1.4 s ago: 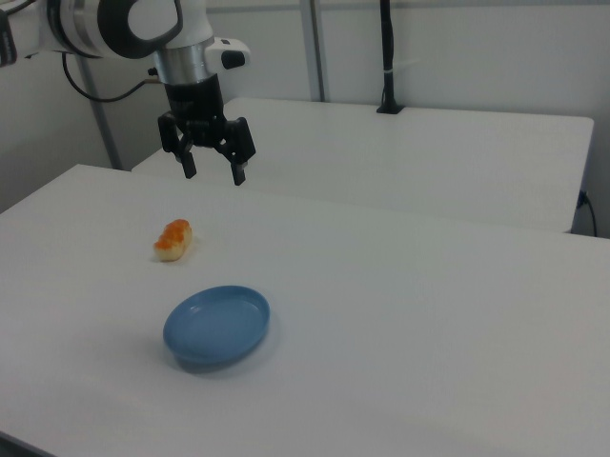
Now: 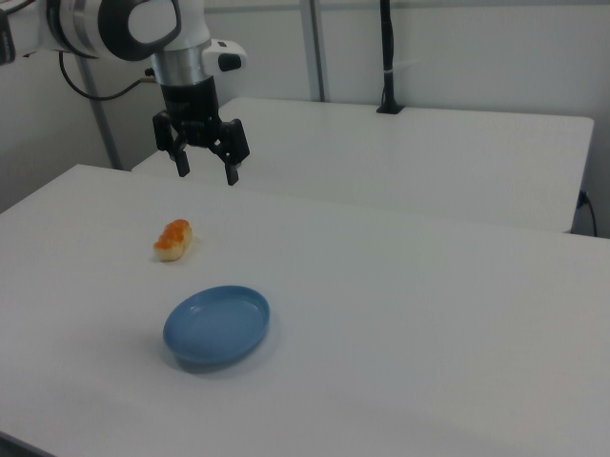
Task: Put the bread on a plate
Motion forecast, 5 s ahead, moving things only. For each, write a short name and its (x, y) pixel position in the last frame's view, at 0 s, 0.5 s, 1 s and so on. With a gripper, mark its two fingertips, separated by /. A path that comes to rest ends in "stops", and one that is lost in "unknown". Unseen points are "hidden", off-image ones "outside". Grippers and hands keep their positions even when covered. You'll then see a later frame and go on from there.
orange-topped bread loaf: (173, 240) (173, 240) (173, 240) (173, 240) (173, 240) (173, 240) (173, 240) (173, 240) (173, 240) (176, 237) (188, 227)
gripper: (233, 183)/(189, 175) (236, 181)/(192, 175) (234, 183)/(191, 179) (205, 195)/(163, 192) (192, 218)/(153, 216) (191, 229)/(155, 227) (192, 232)/(158, 229) (195, 237)/(162, 234) (190, 242)/(157, 240) (185, 247)/(164, 246) (181, 243)/(173, 243)

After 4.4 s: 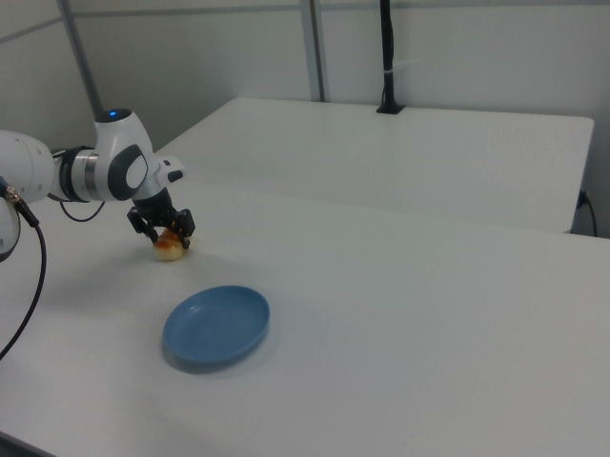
orange-topped bread loaf: (173, 240) (185, 230) (197, 220) (207, 217) (210, 249) (213, 281) (214, 300) (214, 313) stops
gripper: (188, 246)/(160, 245) (181, 246)/(170, 245) (196, 221)/(188, 220) (216, 224)/(206, 223) (213, 256)/(200, 254) (222, 293)/(209, 292) (231, 304)/(206, 301) (241, 296)/(200, 292) (244, 217)/(204, 211) (241, 183)/(201, 176) (247, 183)/(207, 176)

